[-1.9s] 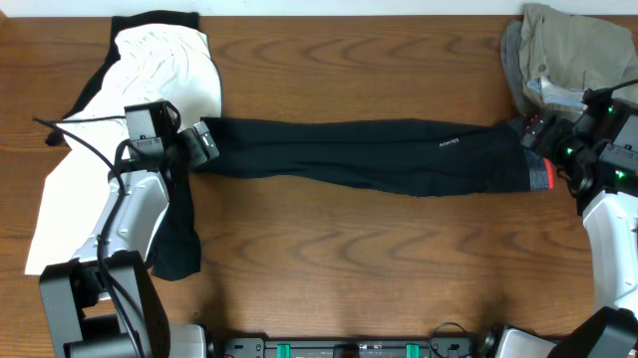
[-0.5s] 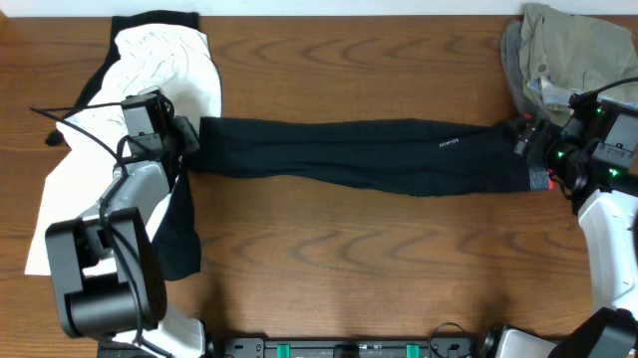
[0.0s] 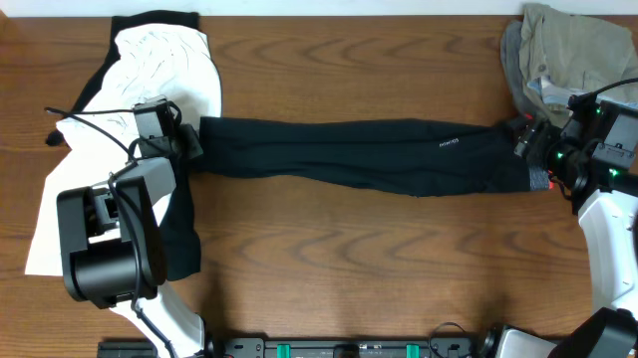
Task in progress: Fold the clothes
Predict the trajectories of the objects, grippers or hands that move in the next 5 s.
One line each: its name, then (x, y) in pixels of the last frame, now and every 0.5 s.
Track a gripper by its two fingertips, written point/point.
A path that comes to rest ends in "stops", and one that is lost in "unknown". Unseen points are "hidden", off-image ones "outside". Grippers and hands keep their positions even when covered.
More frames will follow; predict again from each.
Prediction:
black leggings with red waistband: (384, 156) (384, 156) (384, 156) (384, 156) (384, 156) (384, 156) (380, 158) (362, 162) (366, 162) (379, 162) (386, 162)
white garment: (122, 151) (109, 155) stops
robot's left gripper: (175, 135)/(181, 133) (138, 145)/(144, 142) (142, 134)/(156, 128) (181, 150)/(210, 142) (188, 153)/(222, 149) (202, 148)/(223, 147) (214, 151)/(216, 151) (184, 144)/(187, 143) (204, 136)/(207, 136) (277, 139)/(280, 140) (327, 151)/(330, 151)

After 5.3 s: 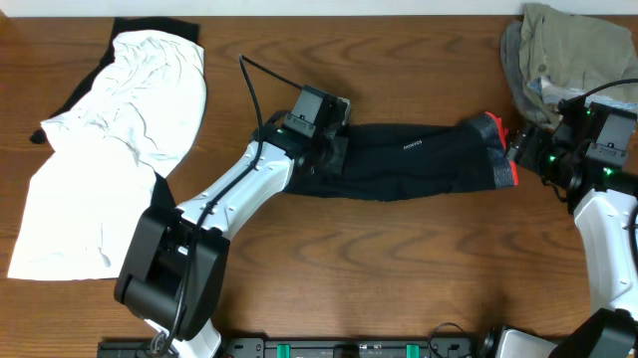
black leggings with red waistband: (390, 161) (390, 161) (391, 161) (392, 161) (392, 161) (391, 161) (389, 161) (386, 161) (387, 163) (409, 162) (391, 161)
robot's left gripper: (341, 151)/(343, 152) (344, 144)/(347, 145) (348, 141)/(385, 155) (341, 141)/(380, 154) (286, 128)/(330, 137) (265, 134)/(310, 143) (262, 134)/(308, 144) (262, 134)/(308, 144) (262, 133)/(308, 143) (262, 133)/(308, 143) (236, 128)/(284, 134)
robot's right gripper: (509, 135)/(542, 150) (509, 136)/(542, 150) (509, 136)/(542, 150) (508, 134)/(544, 149) (487, 141)/(520, 154) (488, 128)/(519, 141) (484, 129)/(508, 143) (491, 155)/(500, 164) (500, 165)/(500, 165) (525, 140)/(525, 140) (466, 130)/(466, 130)

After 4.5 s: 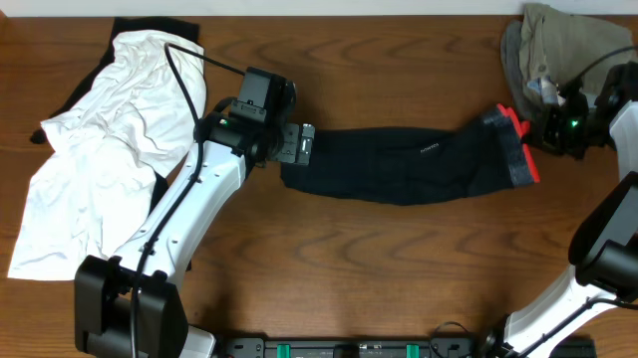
black leggings with red waistband: (411, 162) (390, 161) (366, 159) (331, 161) (318, 166) (311, 170) (304, 174) stops
robot's left gripper: (262, 133)/(308, 143) (231, 127)/(278, 132) (164, 130)/(212, 122) (163, 130)/(212, 122) (163, 127)/(212, 120) (163, 127)/(212, 119) (143, 134)/(189, 117) stops
robot's right gripper: (525, 139)/(525, 139) (460, 130)/(460, 130) (385, 118)/(385, 118) (320, 124)/(320, 124) (285, 152)/(285, 151) (253, 188)/(276, 168) (284, 186)/(304, 162) (274, 201)/(290, 172) (279, 200)/(291, 175) (288, 182)/(288, 182) (271, 143)/(271, 143)

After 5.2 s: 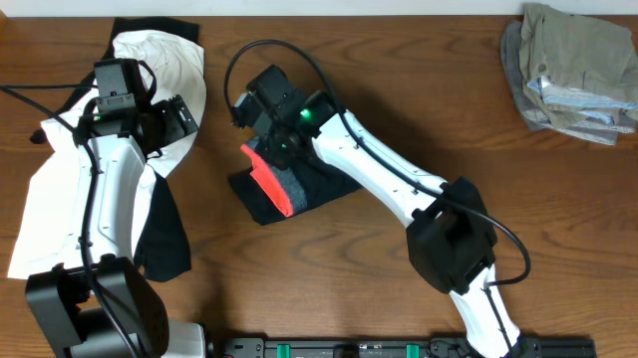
black leggings with red waistband: (302, 173) (290, 176) (281, 179) (282, 179) (282, 179) (318, 153) (364, 121) stops
robot's left gripper: (140, 136)/(185, 116) (140, 136)/(185, 116) (146, 142)/(191, 123) (153, 142)/(197, 124) (153, 142)/(197, 124) (153, 142)/(197, 124) (161, 132)/(205, 116) (143, 137)/(187, 119) stops
robot's right gripper: (269, 148)/(269, 148) (235, 194)/(246, 177) (267, 145)/(282, 130) (305, 142)/(305, 142) (316, 170)/(316, 170) (363, 125)/(372, 118) (369, 100)/(395, 86) (322, 156)/(348, 134) (325, 163)/(357, 135) (324, 168)/(355, 139) (318, 171)/(347, 144)

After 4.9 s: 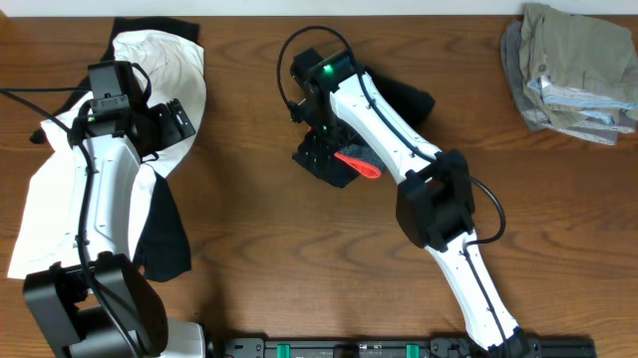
black leggings with red waistband: (364, 126) (364, 126) (364, 126) (367, 121) (383, 101) (404, 70) (475, 21) (542, 2) (583, 3) (586, 3) (590, 4)
robot's left gripper: (139, 140)/(183, 121) (139, 140)/(183, 121) (139, 141)/(183, 122) (139, 142)/(184, 123) (139, 141)/(184, 122) (139, 138)/(183, 119) (138, 135)/(182, 116) (137, 134)/(182, 115) (136, 130)/(181, 111) (135, 122)/(179, 103) (142, 109)/(188, 92)
robot's right gripper: (319, 170)/(348, 143) (316, 177)/(343, 149) (324, 173)/(344, 150) (333, 163)/(342, 153) (346, 150)/(347, 149) (396, 77)/(397, 76) outside outside outside outside outside

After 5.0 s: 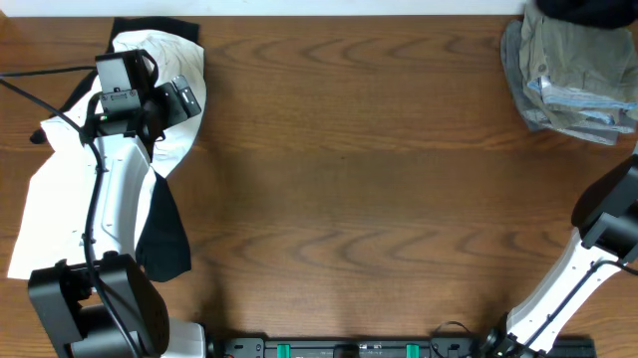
black leggings with red waistband: (590, 4) (578, 20) (574, 45) (573, 54) stops
robot's right gripper: outside (632, 16)/(633, 16) (577, 105)/(607, 65) (534, 70)/(555, 49) outside (561, 47)/(561, 47) (556, 55)/(556, 55) (603, 48)/(603, 48) (610, 80)/(610, 80) (619, 70)/(620, 71) outside

